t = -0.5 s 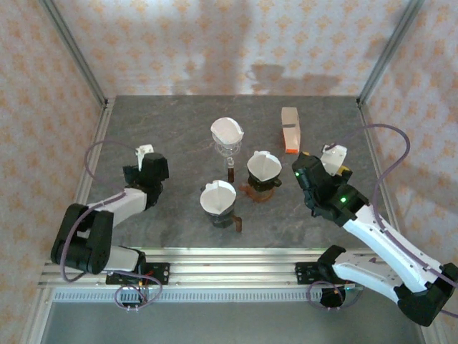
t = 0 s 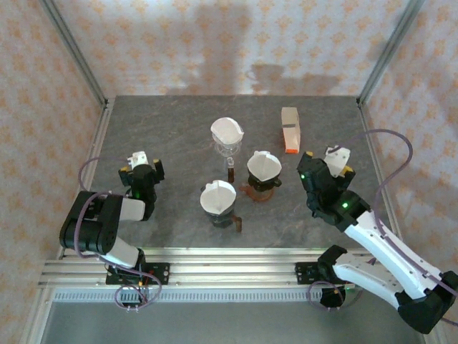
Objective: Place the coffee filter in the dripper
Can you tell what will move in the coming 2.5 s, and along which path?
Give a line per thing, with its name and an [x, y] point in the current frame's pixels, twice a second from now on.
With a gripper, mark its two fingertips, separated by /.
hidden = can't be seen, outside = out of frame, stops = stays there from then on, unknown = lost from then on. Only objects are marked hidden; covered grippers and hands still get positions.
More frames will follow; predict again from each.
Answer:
robot's right gripper: [313, 155]/[342, 166] [323, 146]/[349, 157] [324, 158]/[347, 168] [316, 157]/[339, 165] stops

